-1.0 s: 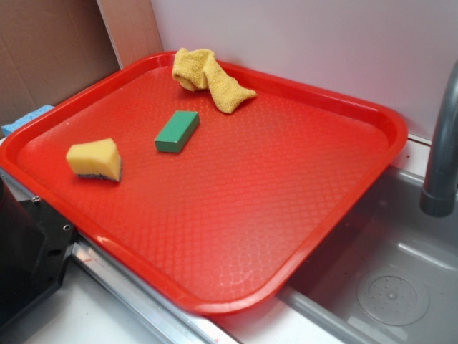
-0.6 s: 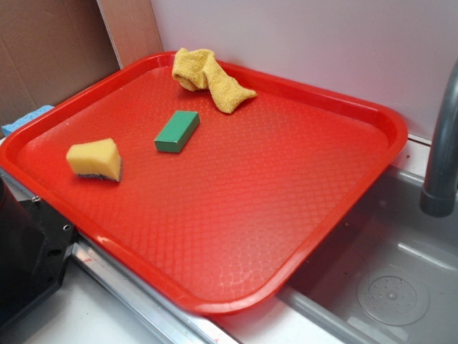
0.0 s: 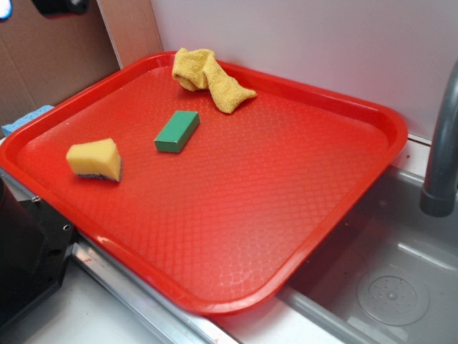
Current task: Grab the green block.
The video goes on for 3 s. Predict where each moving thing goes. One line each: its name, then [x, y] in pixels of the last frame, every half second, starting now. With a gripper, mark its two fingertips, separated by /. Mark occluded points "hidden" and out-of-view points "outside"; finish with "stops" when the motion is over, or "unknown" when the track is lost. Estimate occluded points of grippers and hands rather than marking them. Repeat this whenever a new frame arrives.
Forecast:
green block: [177, 131] [177, 131] [177, 131] [177, 131] [172, 130] [155, 122] [124, 78]
robot's right gripper: [12, 21]/[72, 13] [83, 71]/[142, 65] [125, 103]/[177, 103] [151, 127]/[199, 125] [161, 133]/[195, 131] [148, 125]/[185, 125] [123, 84]/[162, 88]

